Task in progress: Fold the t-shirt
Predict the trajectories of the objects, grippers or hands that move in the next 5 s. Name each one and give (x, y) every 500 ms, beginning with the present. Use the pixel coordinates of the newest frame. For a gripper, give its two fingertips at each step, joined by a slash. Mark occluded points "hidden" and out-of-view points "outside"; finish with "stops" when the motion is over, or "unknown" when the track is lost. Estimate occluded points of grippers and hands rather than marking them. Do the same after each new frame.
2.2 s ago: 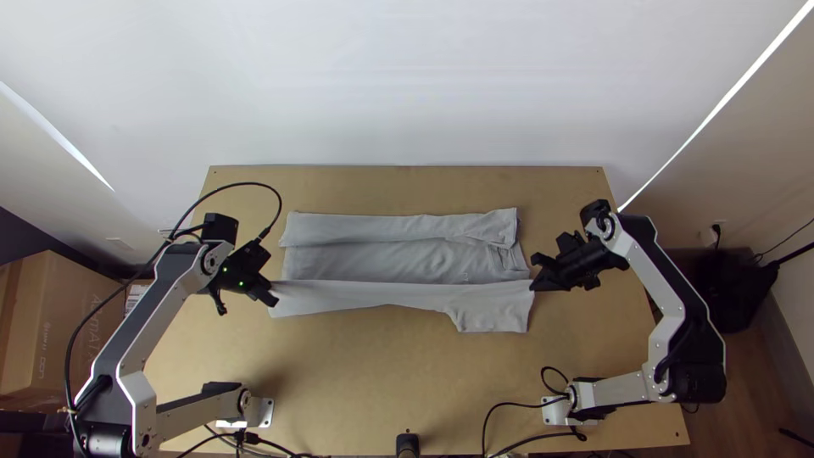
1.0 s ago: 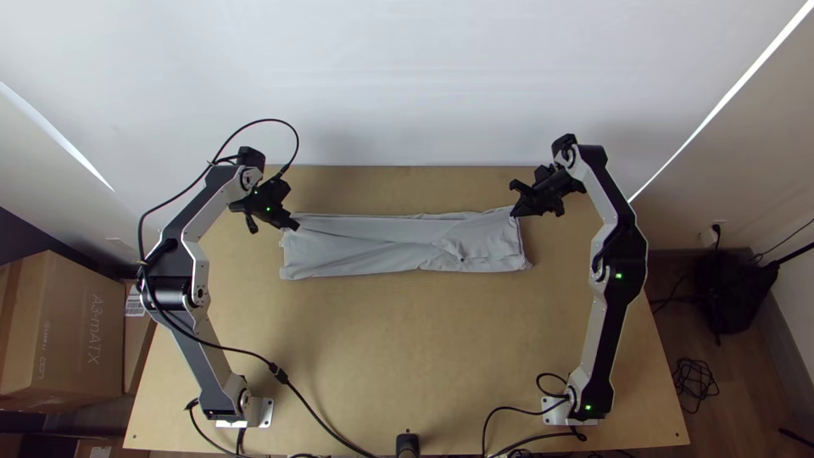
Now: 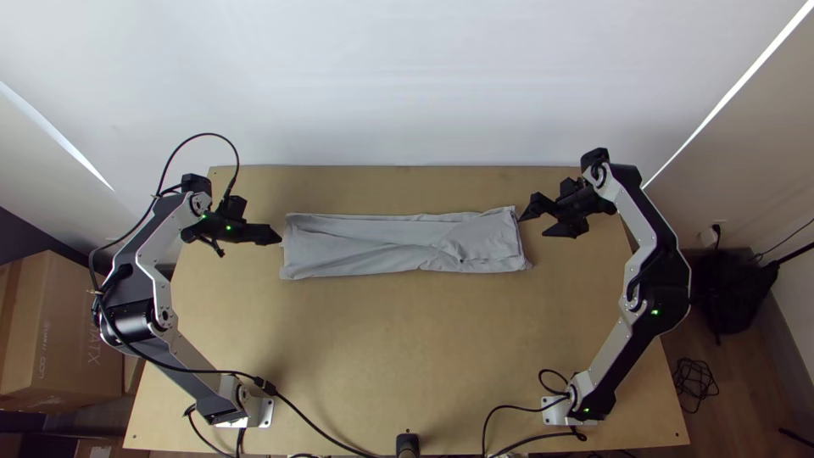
light grey t-shirt: (404, 244) (404, 244) (404, 244) (369, 249) (342, 250) (362, 244) (385, 244) (394, 244) stops
robot's left gripper: (261, 239)/(284, 241) (269, 249)/(291, 248) (297, 240)/(319, 242) (269, 248)/(292, 247) (220, 249)/(244, 244) (304, 222)/(330, 227) (369, 215)/(396, 221) (428, 220)/(455, 230) (428, 179)/(457, 190) (349, 143)/(380, 145) (295, 144)/(327, 142)
robot's right gripper: (517, 218)/(543, 233) (516, 225)/(541, 239) (511, 227)/(537, 241) (510, 231)/(537, 244) (511, 227)/(536, 240) (516, 226)/(541, 239) (523, 230)/(549, 245) (511, 243)/(536, 257) (479, 239)/(506, 249) (442, 209)/(473, 211) (416, 215)/(448, 210)

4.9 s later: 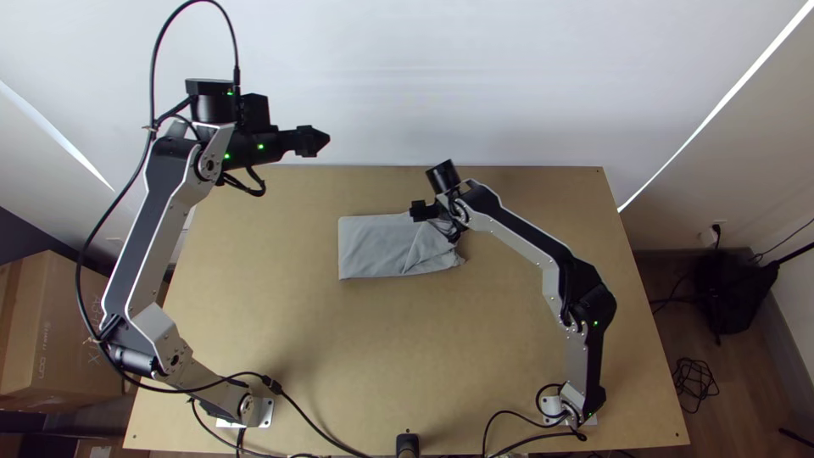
light grey t-shirt: (399, 243) (399, 243) (399, 243) (399, 243) (412, 235) (475, 214) (546, 203) (557, 204) (566, 205) stops
robot's left gripper: (303, 141)/(335, 139) (290, 144)/(322, 140) (289, 143)/(321, 140) (275, 139)/(307, 135) (269, 138)/(302, 133) (268, 139)/(301, 134) (264, 139)/(298, 135) (249, 133)/(284, 130) (165, 126)/(213, 126) (62, 164)/(129, 164) (120, 238)/(179, 239)
robot's right gripper: (418, 207)/(451, 204) (444, 250)/(477, 243) (458, 245)/(491, 249) (433, 222)/(458, 234) (418, 225)/(443, 235) (507, 198)/(526, 218) (609, 205)/(622, 231) (664, 192)/(686, 219) outside outside (715, 243)/(780, 246)

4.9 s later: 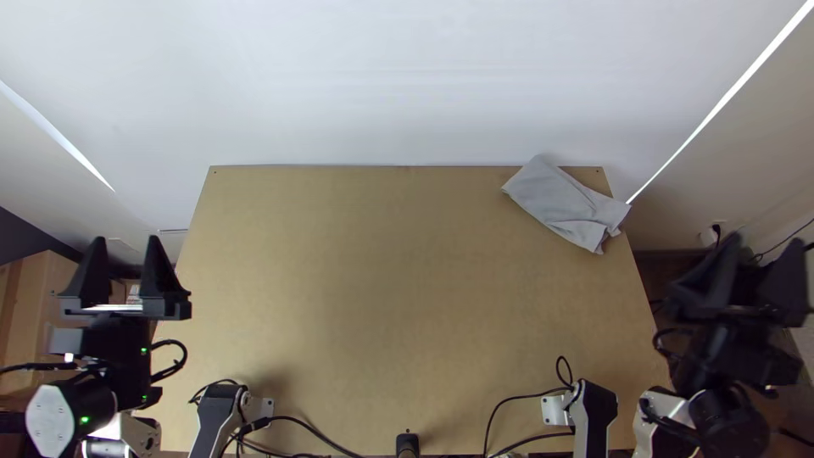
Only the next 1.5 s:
robot's left gripper: (107, 227)/(169, 228) (167, 262)/(218, 263) (226, 274)/(265, 275) (235, 277)/(271, 279)
robot's right gripper: (743, 224)/(811, 231) (640, 266)/(690, 265) (573, 267)/(606, 269) (567, 272)/(601, 276)

